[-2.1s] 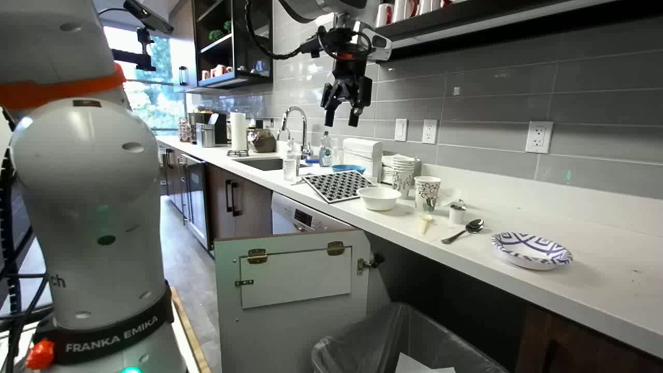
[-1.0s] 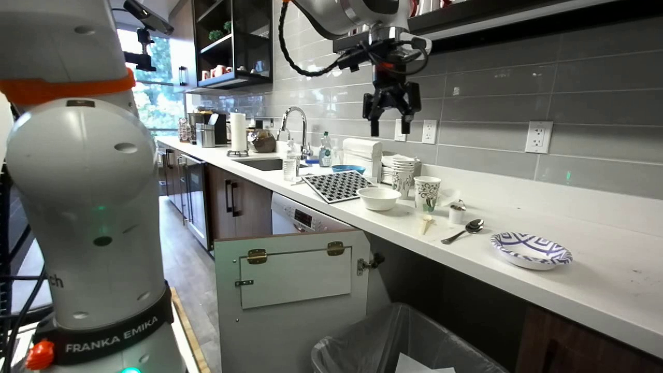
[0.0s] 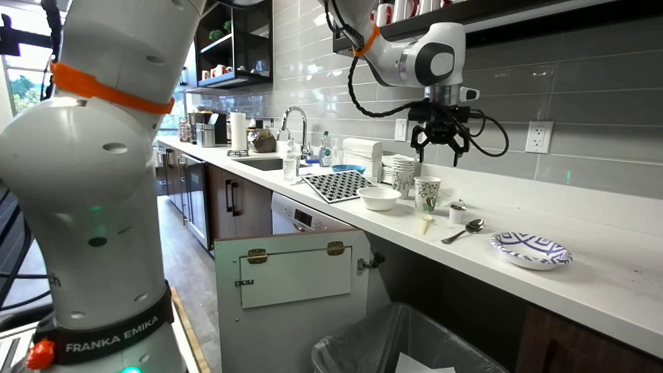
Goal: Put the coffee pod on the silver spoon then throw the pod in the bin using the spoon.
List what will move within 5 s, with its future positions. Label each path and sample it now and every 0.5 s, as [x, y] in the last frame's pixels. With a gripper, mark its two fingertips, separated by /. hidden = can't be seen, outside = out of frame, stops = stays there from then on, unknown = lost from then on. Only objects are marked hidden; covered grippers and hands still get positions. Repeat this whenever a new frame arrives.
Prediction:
gripper: [454, 166]/[423, 163] [452, 175]/[422, 172] [460, 182]/[430, 179] [465, 193]/[434, 189] [469, 199]/[439, 196] [468, 204]/[439, 201] [466, 207]/[444, 205] [469, 209]/[445, 206] [464, 212]/[446, 209] [461, 211]/[451, 209] [461, 210]/[454, 209]

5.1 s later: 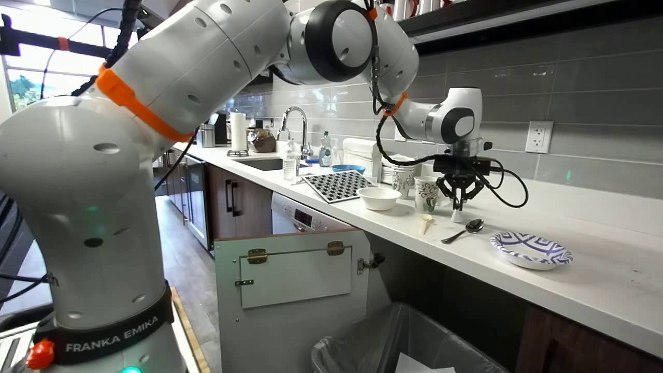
white coffee pod: [458, 213] [460, 210] [462, 207] [466, 209] [471, 214] [474, 215] [475, 216] stops
gripper: [461, 209]/[456, 209] [462, 206]/[459, 205] [466, 200]/[462, 200] [469, 206]/[465, 206] [475, 209]/[471, 209] [476, 210]/[472, 209] [479, 209]/[475, 209] [478, 212]/[474, 211] stops

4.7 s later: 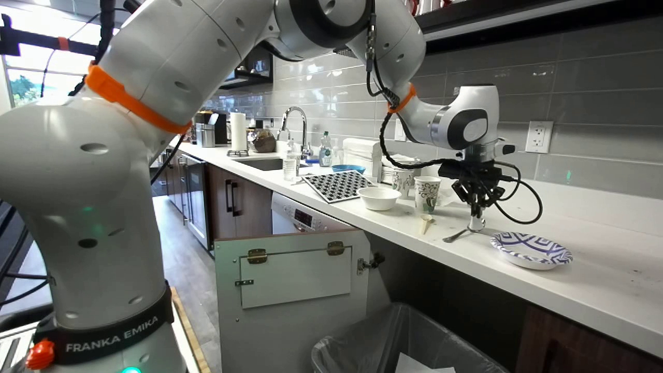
gripper: [479, 216]/[475, 215] [478, 216]/[474, 215] [478, 216]/[474, 215] [478, 216]/[474, 215] [480, 216]/[472, 214] [482, 216]/[469, 214] [485, 217]/[466, 213] [492, 215]/[460, 208] [486, 214]/[455, 207] [477, 224]/[447, 214] [479, 228]/[449, 218]

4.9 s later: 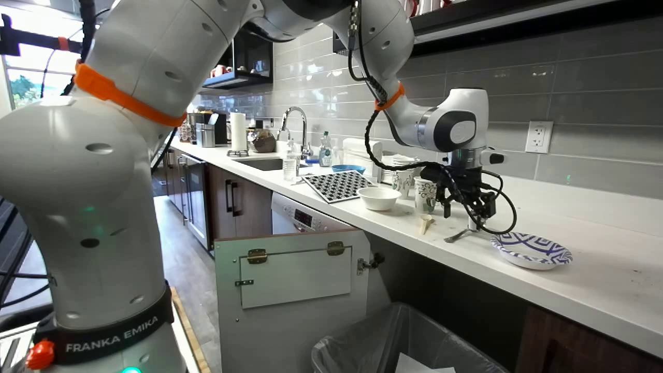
gripper: [479, 227]/[448, 217] [480, 232]/[450, 221] [481, 234]/[452, 224] [479, 234]/[458, 227] [476, 233]/[463, 229] stops

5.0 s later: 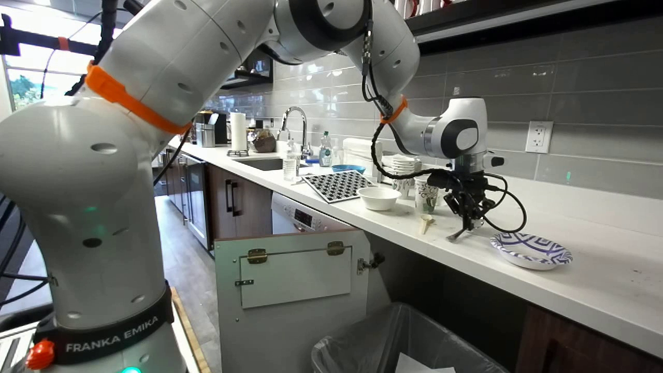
white coffee pod: [477, 217] [472, 208] [459, 203] [450, 200] [441, 197] [435, 200] [428, 203] [421, 205] [415, 210] [410, 214] [408, 216]
silver spoon: [466, 228] [461, 219] [450, 213] [442, 210] [436, 207] [433, 209] [430, 211] [428, 214] [425, 216] [422, 218] [420, 220]
gripper: [470, 229]/[467, 228] [466, 220]/[463, 220] [454, 215]/[451, 214] [444, 210]/[441, 210] [440, 208]/[437, 208] [432, 211]/[429, 211] [434, 210]/[431, 211] [433, 214]/[429, 214] [429, 218]/[425, 218] stops

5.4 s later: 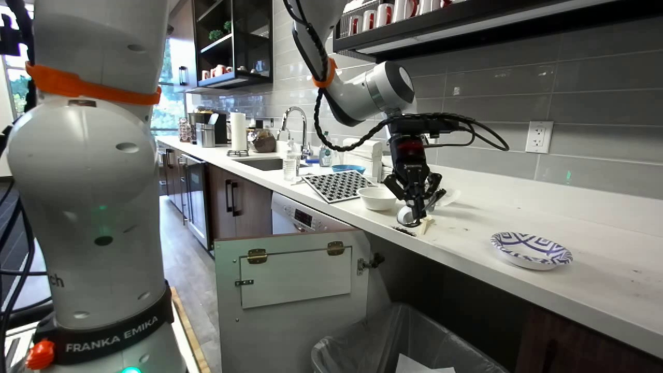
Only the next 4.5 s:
silver spoon: [420, 220] [420, 219] [422, 216] [431, 214] [445, 212] [459, 211] [464, 219] [465, 226] stops
gripper: [424, 217]/[420, 217] [425, 215]/[421, 216] [425, 213]/[422, 213] [435, 206]/[431, 206] [447, 204]/[443, 205] [461, 208]/[458, 208] [466, 219]/[463, 219] [466, 228]/[463, 228] [468, 227]/[463, 227] [476, 215]/[453, 215]

